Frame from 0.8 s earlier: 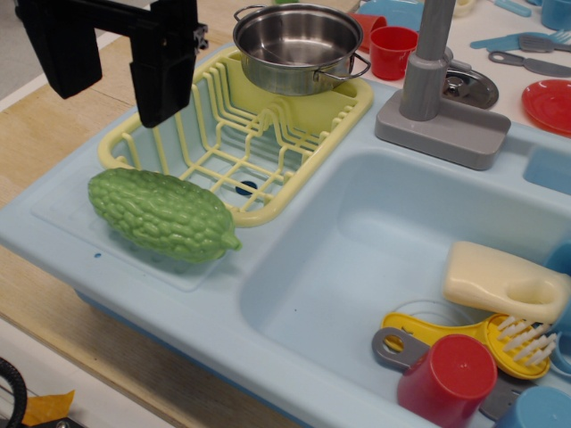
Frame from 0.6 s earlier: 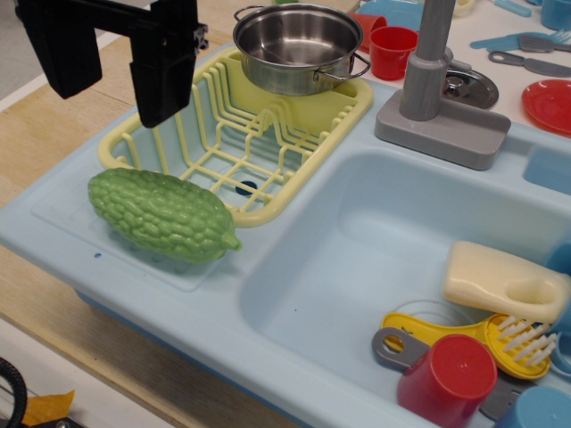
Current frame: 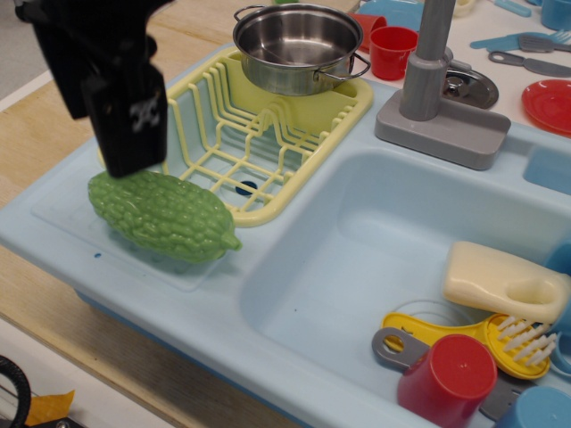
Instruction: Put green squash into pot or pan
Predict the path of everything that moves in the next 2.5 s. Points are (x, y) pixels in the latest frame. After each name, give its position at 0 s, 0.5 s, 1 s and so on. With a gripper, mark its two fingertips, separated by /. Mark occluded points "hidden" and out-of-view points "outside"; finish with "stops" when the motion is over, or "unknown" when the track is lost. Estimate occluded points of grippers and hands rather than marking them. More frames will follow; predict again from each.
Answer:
green bumpy squash: (163, 215) (169, 203) (198, 141) (226, 79) (267, 44) (302, 21)
black robot gripper: (91, 112)/(138, 169) (147, 134)/(140, 198) (179, 98)/(174, 153) (210, 62)/(207, 109) outside outside

